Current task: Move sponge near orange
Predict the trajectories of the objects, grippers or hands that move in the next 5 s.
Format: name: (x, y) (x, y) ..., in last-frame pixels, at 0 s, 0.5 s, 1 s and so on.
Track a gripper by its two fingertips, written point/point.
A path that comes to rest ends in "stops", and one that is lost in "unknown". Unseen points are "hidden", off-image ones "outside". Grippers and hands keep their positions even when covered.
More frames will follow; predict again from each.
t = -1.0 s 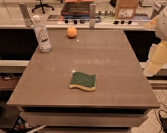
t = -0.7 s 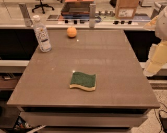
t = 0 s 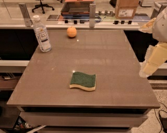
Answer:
robot gripper: (141, 75)/(139, 30) (131, 80)/(130, 36) (116, 84)/(117, 42) (100, 85)/(106, 47) (89, 83)/(98, 49) (85, 85)/(96, 54) (85, 87)/(96, 55) (84, 89)/(96, 59) (83, 91)/(94, 64) (82, 87)/(89, 70) (81, 87)/(87, 71)

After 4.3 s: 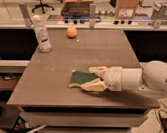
green and yellow sponge: (82, 80) (82, 80) (81, 80) (82, 77) (88, 63) (95, 47) (100, 36) (101, 30) (98, 28) (93, 28) (88, 31)
robot gripper: (82, 87)/(89, 69) (81, 87)/(88, 71) (80, 87)/(86, 72) (81, 84)/(87, 70) (86, 69)/(94, 57) (93, 52)/(102, 42) (99, 39)/(107, 31) (99, 33)/(107, 26) (97, 30)/(104, 24) (92, 30)/(99, 23) (87, 33)/(94, 27)

